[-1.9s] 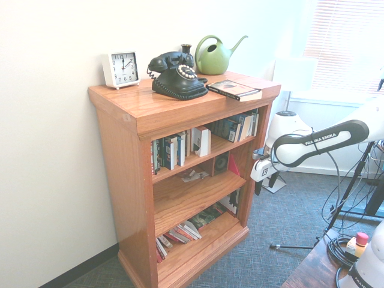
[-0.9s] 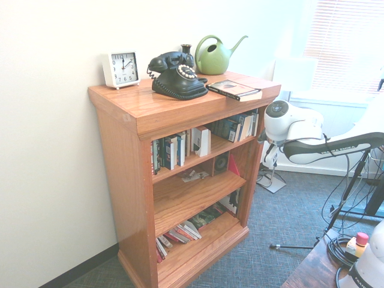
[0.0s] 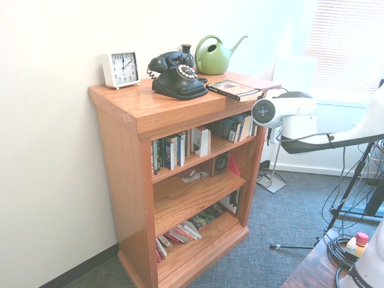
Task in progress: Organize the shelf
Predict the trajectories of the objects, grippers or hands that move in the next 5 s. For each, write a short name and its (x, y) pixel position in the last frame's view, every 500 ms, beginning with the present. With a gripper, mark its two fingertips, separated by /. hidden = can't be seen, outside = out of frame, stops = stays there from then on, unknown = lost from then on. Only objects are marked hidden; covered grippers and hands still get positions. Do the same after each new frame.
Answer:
dark paperback book: (234, 90) (234, 90) (234, 90) (234, 90) (234, 90) (234, 90) (234, 90) (242, 86) (258, 85) (272, 96) (269, 115)
robot gripper: (262, 112)/(264, 131) (253, 100)/(254, 120) (244, 92)/(245, 112) (241, 88)/(241, 108) (237, 84)/(237, 104) (238, 87)/(238, 100) (237, 91)/(237, 97) (248, 86)/(247, 91) (267, 86)/(265, 90) (282, 97)/(279, 100) (280, 117)/(277, 120)

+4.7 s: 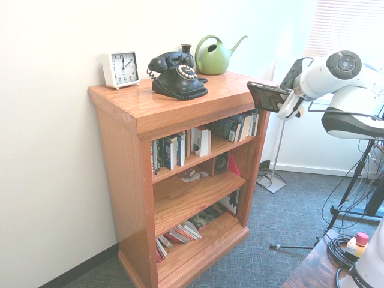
dark paperback book: (275, 100) (266, 121) (255, 135) (244, 143) (236, 144) (227, 145) (222, 142) (218, 140) (215, 139) stops
robot gripper: (286, 101)/(283, 104) (277, 123)/(274, 126) (264, 136)/(261, 140) (253, 144)/(250, 147) (243, 145)/(240, 148) (234, 146)/(231, 148) (227, 143)/(224, 145) (224, 141)/(221, 143) (220, 139)/(217, 142) (219, 137)/(214, 142) (221, 133)/(211, 143)

